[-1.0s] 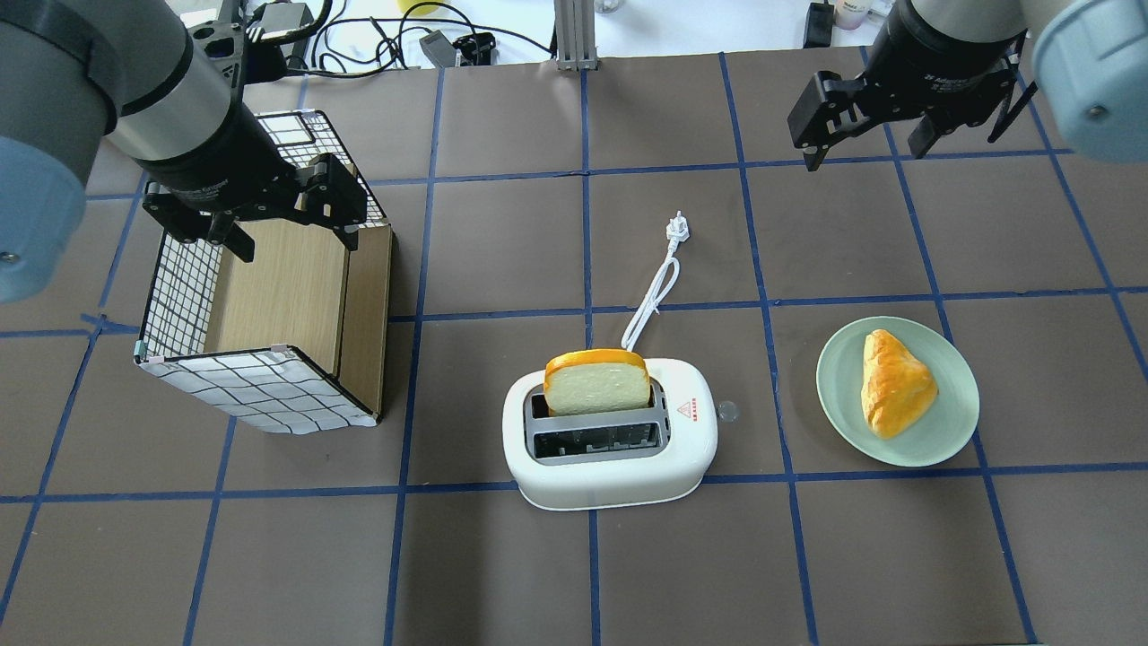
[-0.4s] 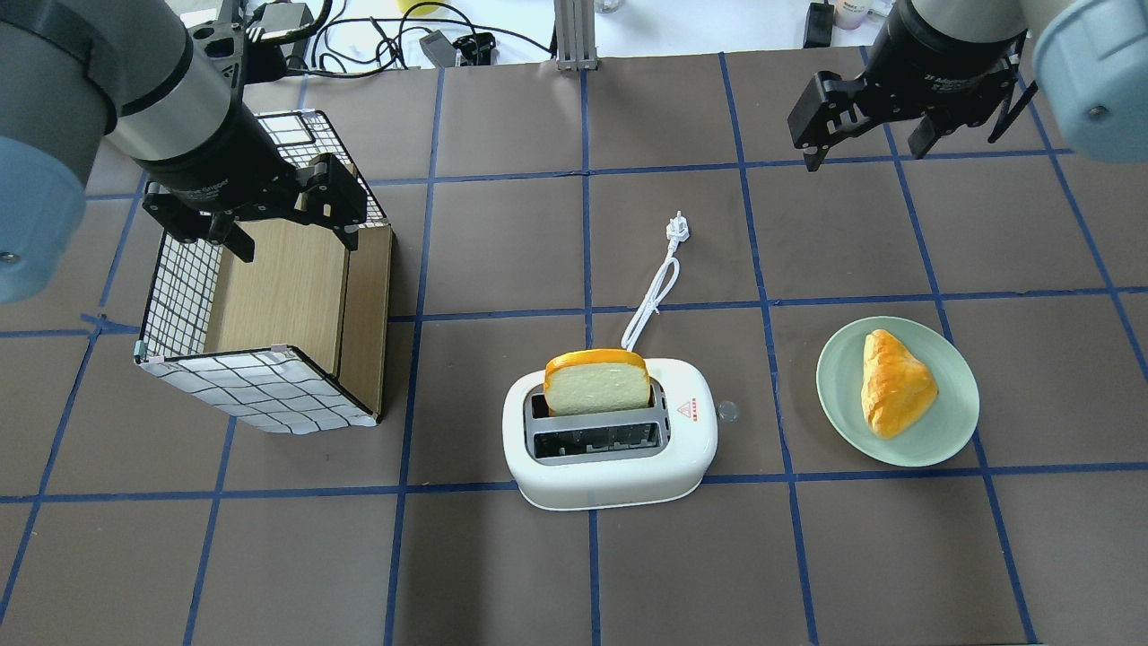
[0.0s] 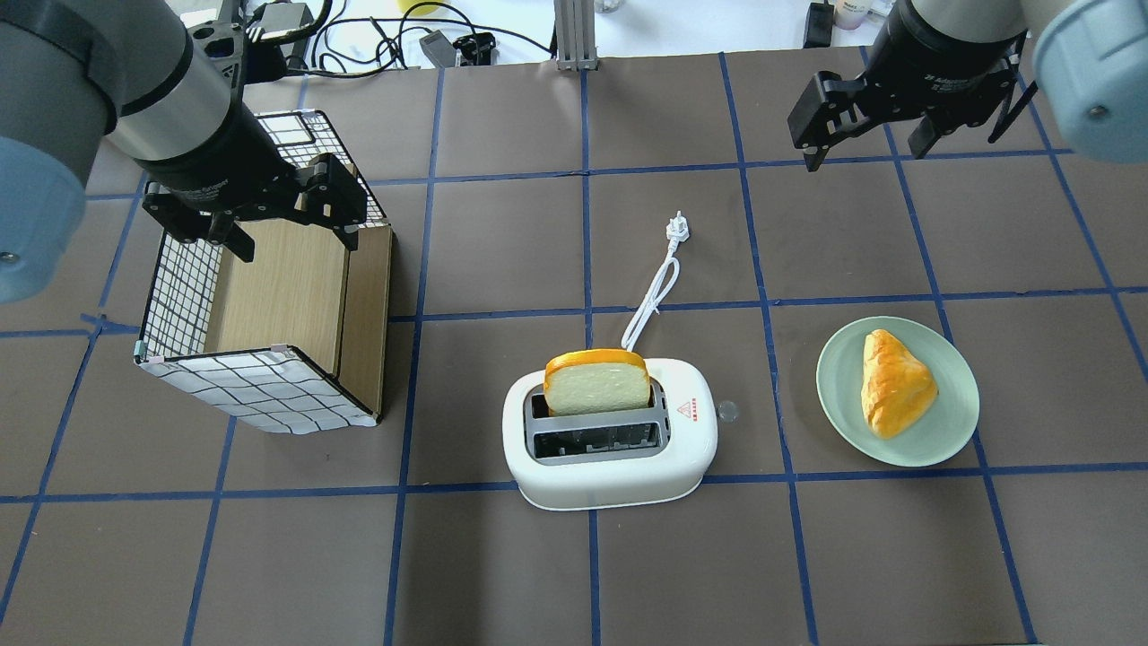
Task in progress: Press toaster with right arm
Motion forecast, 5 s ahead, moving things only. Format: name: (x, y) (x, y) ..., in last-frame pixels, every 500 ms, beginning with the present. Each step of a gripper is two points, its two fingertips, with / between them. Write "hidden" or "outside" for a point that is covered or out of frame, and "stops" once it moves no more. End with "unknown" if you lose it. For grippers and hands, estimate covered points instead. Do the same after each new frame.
robot's right gripper: (813, 163)/(911, 152) (814, 166)/(911, 156) (828, 248)/(930, 247) (841, 417)/(895, 422) (814, 398)/(814, 398) (775, 375)/(775, 375) (735, 405)/(736, 405) (731, 397)/(731, 397) (731, 403)/(732, 403) (730, 410)/(731, 410) (729, 417)/(730, 417)

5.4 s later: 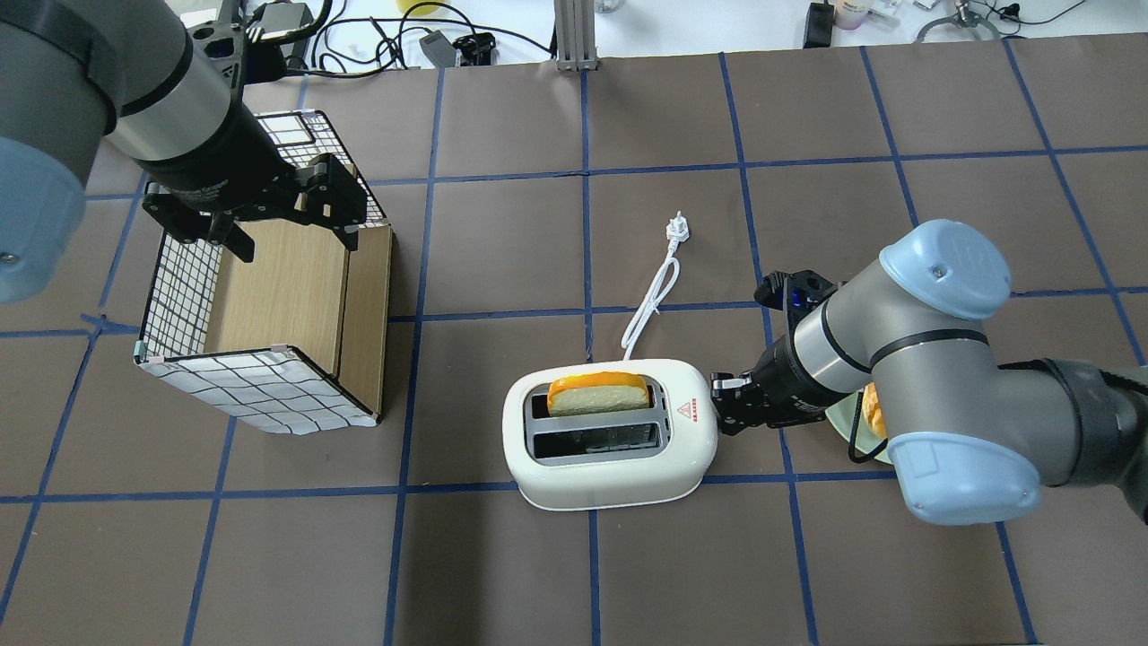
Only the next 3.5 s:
slice of bread: (597, 407) (597, 406) (596, 384) stops
robot's right gripper: (728, 426)/(728, 426) (731, 433)/(731, 433) (751, 403)/(752, 403) (786, 338)/(789, 338) (797, 257)/(875, 255) (814, 214)/(911, 199) (818, 187)/(915, 167) (815, 183)/(914, 170)

